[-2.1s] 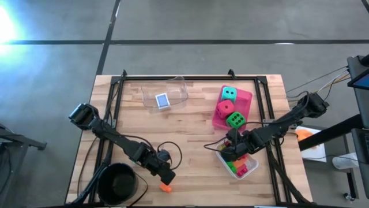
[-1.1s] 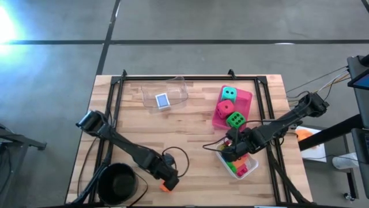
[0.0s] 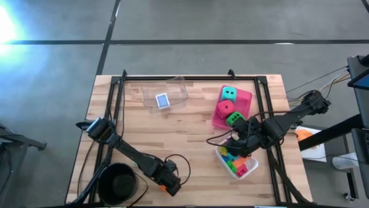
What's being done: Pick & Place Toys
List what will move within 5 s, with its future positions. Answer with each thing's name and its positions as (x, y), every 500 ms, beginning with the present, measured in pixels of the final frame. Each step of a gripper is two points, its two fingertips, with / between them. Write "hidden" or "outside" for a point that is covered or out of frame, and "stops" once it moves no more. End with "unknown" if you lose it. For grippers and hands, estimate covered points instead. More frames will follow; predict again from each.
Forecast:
orange toy block: (165, 188) (164, 189) (164, 189) (167, 182) (174, 170) (187, 161) (196, 150) (199, 143) (199, 141) stops
robot's left gripper: (163, 180)/(172, 188) (165, 184)/(169, 187) (165, 184)/(169, 187) (168, 176)/(172, 179) (177, 161)/(180, 164) (193, 151)/(194, 154) (202, 142)/(202, 146) (204, 137)/(203, 140) (204, 135)/(203, 139) (205, 128)/(205, 132) (205, 127)/(205, 131)
robot's right gripper: (228, 139)/(236, 131) (227, 139)/(236, 130) (227, 140)/(236, 131) (227, 140)/(236, 131) (222, 149)/(229, 139) (208, 156)/(210, 144) (204, 153)/(205, 142) (202, 150)/(203, 139) (199, 145)/(201, 136) (199, 142)/(201, 136) (199, 140)/(200, 137)

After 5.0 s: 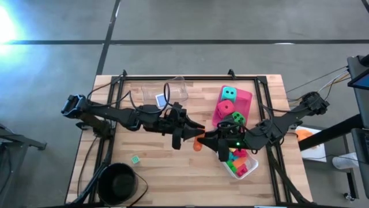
orange toy block: (199, 140) (200, 143) (200, 146) (219, 148) (230, 148) (235, 153) (237, 157) (239, 161) (240, 163) stops
robot's left gripper: (205, 127)/(205, 131) (204, 127)/(205, 133) (195, 120)/(197, 130) (161, 126)/(169, 134) (148, 132)/(158, 139) (146, 138)/(155, 145) (146, 138)/(156, 144) (146, 138)/(156, 144) (144, 140)/(154, 146) (143, 144)/(152, 150) (141, 148)/(150, 155)
robot's right gripper: (199, 140)/(200, 137) (199, 141)/(200, 138) (200, 145)/(201, 141) (216, 147)/(219, 143) (231, 148)/(235, 144) (233, 153)/(237, 149) (233, 158)/(236, 155) (234, 161)/(237, 157) (234, 161)/(237, 157) (234, 161)/(237, 157) (233, 164)/(239, 155)

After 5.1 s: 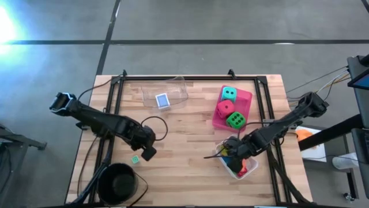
small mint green block: (135, 159) (135, 159) (135, 159) (135, 160) (136, 160) (136, 160) hidden hidden (174, 146) (182, 136) (191, 129)
robot's left gripper: (140, 148)/(149, 156) (138, 152)/(147, 161) (134, 157)/(143, 166) (133, 155)/(141, 165) (132, 156)/(139, 166) (133, 157)/(138, 165) (133, 159)/(136, 163) (144, 159)/(147, 163) (169, 150)/(171, 152) (186, 138)/(188, 139) (192, 126)/(192, 126)
robot's right gripper: (233, 164)/(239, 154) (231, 160)/(236, 149) (233, 157)/(237, 146) (233, 159)/(237, 147) (234, 162)/(237, 149) (232, 162)/(236, 149) (232, 161)/(235, 149) (223, 162)/(226, 149) (217, 163)/(215, 147) (213, 153)/(214, 137) (210, 149)/(212, 133)

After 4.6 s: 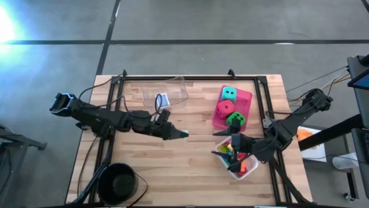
small mint green block: (184, 133) (192, 128) (199, 127) (204, 132) (203, 133) (203, 135) (211, 140) (221, 141) hidden hidden hidden
robot's left gripper: (188, 136)/(188, 136) (194, 125)/(193, 125) (205, 132)/(205, 132) (208, 134)/(207, 135) (208, 135)/(206, 137) (207, 137)/(205, 139) (207, 136)/(203, 142) (194, 144)/(193, 153) (173, 131)/(174, 141) (161, 126)/(159, 135) (159, 126)/(156, 134)
robot's right gripper: (212, 152)/(213, 136) (209, 147)/(211, 131) (206, 141)/(208, 123) (201, 145)/(203, 127) (199, 143)/(200, 130) (200, 140)/(200, 132) (204, 143)/(203, 135) (220, 148)/(219, 141) (232, 141)/(234, 137) (237, 152)/(240, 148) (233, 156)/(236, 153)

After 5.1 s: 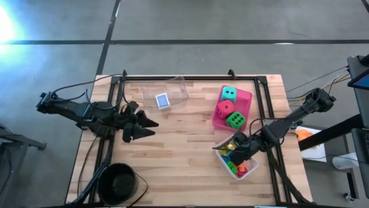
robot's left gripper: (159, 126)/(155, 134) (159, 126)/(156, 135) (159, 126)/(156, 135) (159, 126)/(156, 134) (158, 128)/(156, 136) (158, 126)/(157, 134) (159, 119)/(159, 125) (167, 122)/(167, 124) (162, 121)/(162, 122) (147, 109)/(147, 110) (143, 106)/(143, 107)
robot's right gripper: (233, 156)/(236, 154) (233, 159)/(236, 156) (232, 161)/(236, 157) (232, 162)/(237, 157) (231, 163)/(238, 155) (234, 156)/(237, 151) (235, 143)/(235, 143) (242, 137)/(242, 137) (246, 134)/(246, 134) (253, 126)/(253, 126) (248, 125)/(248, 125)

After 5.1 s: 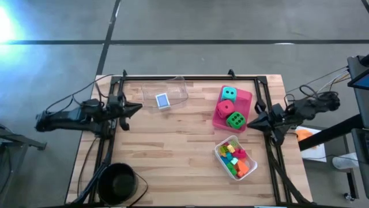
robot's left gripper: (143, 105)/(143, 106) (144, 108)/(145, 109) (144, 111)/(144, 112) (146, 115)/(146, 116) (149, 121)/(149, 121) stops
robot's right gripper: (247, 126)/(247, 126) (243, 125)/(243, 125) (246, 125)/(246, 125) (240, 124)/(240, 124) (236, 127)/(236, 127) stops

